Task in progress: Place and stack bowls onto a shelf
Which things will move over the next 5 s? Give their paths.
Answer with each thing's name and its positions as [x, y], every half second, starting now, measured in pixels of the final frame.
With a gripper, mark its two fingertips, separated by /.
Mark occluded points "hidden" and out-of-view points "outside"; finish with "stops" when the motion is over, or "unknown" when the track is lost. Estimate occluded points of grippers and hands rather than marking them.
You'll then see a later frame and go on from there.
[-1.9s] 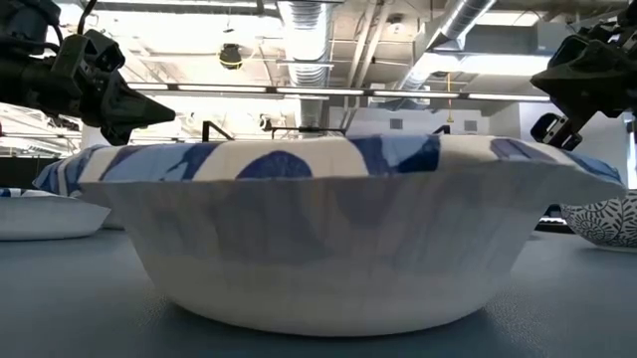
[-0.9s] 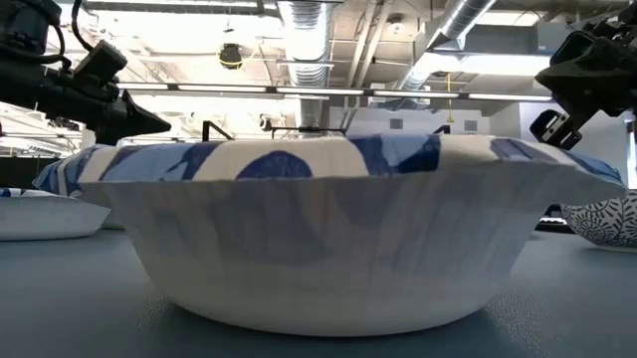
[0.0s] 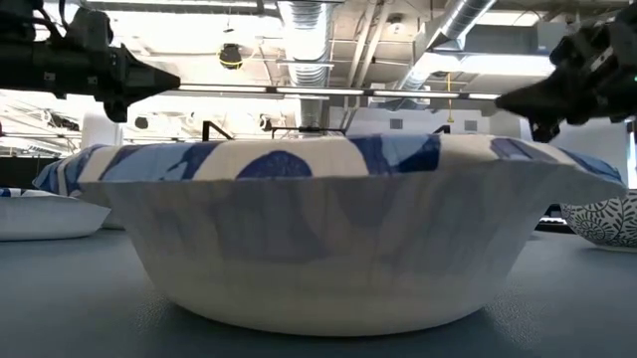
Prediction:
red patterned bowl: hidden hidden hidden hidden hidden hidden [462, 99] [404, 79] [373, 87] [360, 87] [350, 93]
robot's left gripper: [180, 81]/[180, 81] [193, 99]/[193, 98] [205, 118]/[209, 115] [203, 124]/[207, 121] [204, 123]/[208, 120] [210, 110]/[214, 107] [268, 79]/[274, 78] [337, 58]/[345, 59] [352, 64]/[360, 69] [347, 74]/[348, 74] [335, 81]/[335, 81]
robot's right gripper: [494, 106]/[493, 108] [500, 136]/[502, 137] [506, 173]/[521, 175] [521, 191]/[545, 192] [522, 220]/[544, 218] [528, 199]/[531, 199] [478, 98]/[480, 99] [419, 80]/[421, 81] [385, 84]/[387, 84] [376, 71]/[379, 69] [375, 59]/[384, 53]

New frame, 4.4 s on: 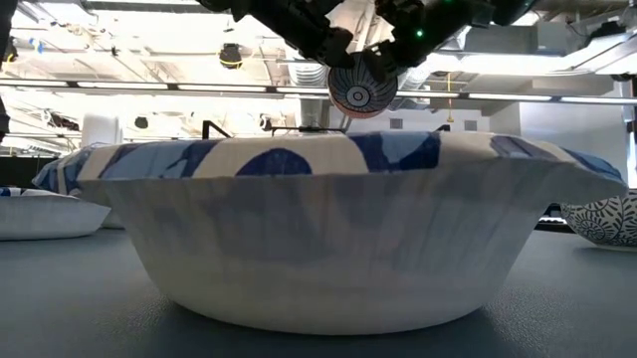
red patterned bowl: [362, 86] [351, 92] [343, 93] [340, 97] [342, 86] [357, 94] [383, 109] [376, 130] stops
robot's left gripper: [347, 73]/[349, 74] [339, 78]/[339, 78] [337, 76]/[337, 76] [338, 78]/[338, 78] [343, 57]/[344, 57] [326, 64]/[333, 65] [294, 96]/[300, 95] [277, 107]/[282, 106] [268, 84]/[273, 81] [273, 69]/[278, 63] [281, 108]/[282, 102]
robot's right gripper: [376, 71]/[378, 70] [378, 64]/[386, 59] [367, 94]/[362, 80] [362, 116]/[357, 103] [364, 110]/[363, 107] [367, 104]/[366, 103] [380, 99]/[380, 100] [374, 124]/[374, 125] [379, 110]/[380, 115] [428, 71]/[432, 81] [530, 147]/[533, 149]

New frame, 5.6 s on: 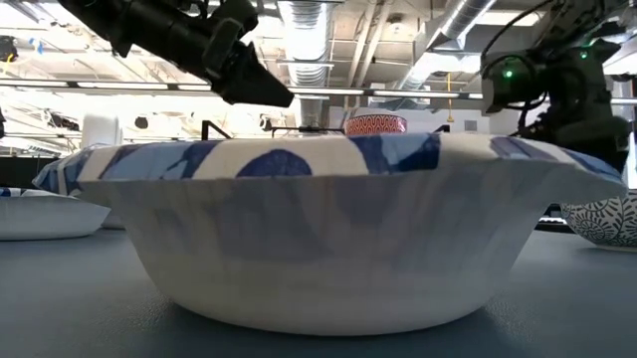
black and white floral bowl with red inside: [613, 220] hidden hidden hidden [370, 55] [373, 50] [376, 44] [381, 69] [381, 100] [375, 119] [375, 122]
robot's left gripper: [291, 103]/[293, 98] [299, 82]/[305, 75] [328, 34]/[334, 23] [355, 25]/[366, 24] [343, 37]/[348, 40] [344, 40]/[344, 40] [343, 46]/[346, 47] [290, 53]/[296, 51] [281, 73]/[287, 71] [279, 87]/[285, 84] [280, 86]/[285, 83]
robot's right gripper: [604, 219]/[604, 219] [494, 162]/[495, 163] [396, 86]/[397, 87] [387, 57]/[389, 57] [378, 54]/[380, 55] [376, 53]/[378, 52] [386, 39]/[387, 38] [390, 58]/[391, 59] [389, 103]/[390, 103] [385, 124]/[387, 126] [383, 119]/[389, 124]

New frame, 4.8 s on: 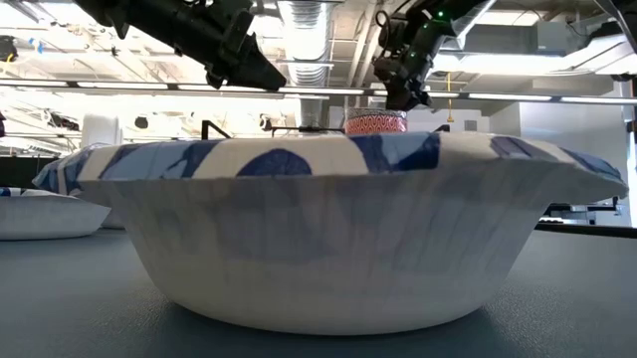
blue bowl with yellow inside: hidden hidden hidden hidden hidden hidden hidden hidden [510, 131] [385, 57] [383, 78]
robot's left gripper: [281, 86]/[286, 82] [276, 90]/[282, 88] [274, 94]/[280, 92] [268, 104]/[274, 103] [267, 108]/[272, 107] [275, 103]/[277, 100] [281, 93]/[283, 90] [281, 94]/[283, 91] [308, 93]/[311, 88] [321, 99]/[327, 96] [316, 116]/[320, 113]
robot's right gripper: [385, 121]/[389, 124] [383, 107]/[391, 115] [369, 99]/[377, 106] [363, 110]/[371, 117] [399, 57]/[405, 68] [622, 71]/[597, 100] outside outside [488, 135]/[487, 136] [402, 56]/[404, 57] [396, 81]/[398, 81]

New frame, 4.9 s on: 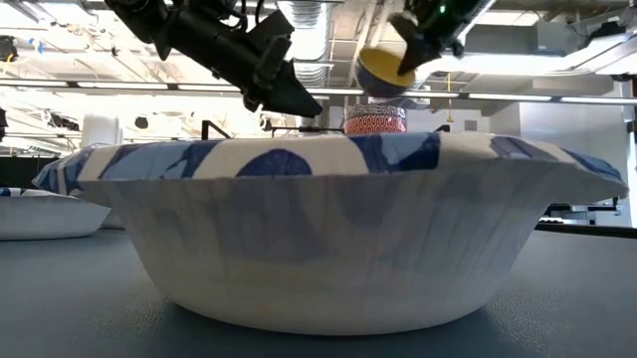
blue bowl with yellow inside: [384, 73] [379, 100] [376, 111] [380, 108] [381, 104] stops
robot's left gripper: [316, 114]/[321, 111] [316, 118]/[320, 114] [313, 124]/[316, 120] [311, 127]/[315, 124] [311, 127]/[314, 124] [304, 135]/[308, 133] [300, 139]/[302, 138] [305, 98]/[305, 91] [330, 153]/[330, 148] [317, 192]/[320, 193] [320, 205]/[320, 205]
robot's right gripper: [398, 74]/[400, 75] [392, 104]/[394, 105] [385, 101]/[391, 105] [389, 101]/[394, 104] [391, 93]/[395, 97] [389, 97]/[391, 100] [391, 81]/[393, 84] [419, 61]/[420, 65] [446, 77]/[446, 83] [424, 106]/[428, 117] [405, 120]/[407, 127]

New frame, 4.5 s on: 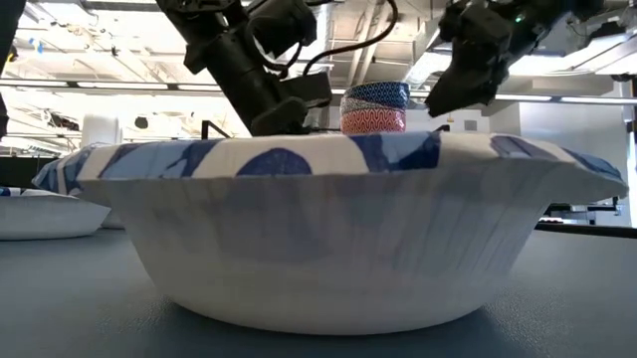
orange bowl with teal inside: hidden hidden hidden [330, 132] [335, 106] [345, 98] [358, 80] [377, 48] [384, 89] stops
robot's left gripper: [317, 192]/[320, 193] [320, 205]/[320, 205] [324, 175]/[324, 176] [323, 99]/[323, 99] [323, 78]/[323, 78] [332, 57]/[332, 57] [345, 40]/[345, 40] [331, 66]/[336, 67] [330, 98]/[335, 98] [352, 101]/[358, 100] [354, 109]/[360, 108]
robot's right gripper: [424, 106]/[428, 117] [405, 120]/[407, 127] [401, 106]/[403, 114] [380, 83]/[383, 89] [363, 41]/[367, 47] [353, 68]/[359, 69] [363, 88]/[364, 88] [388, 53]/[389, 53] [392, 98]/[394, 100] [384, 95]/[388, 100] [374, 89]/[381, 95]

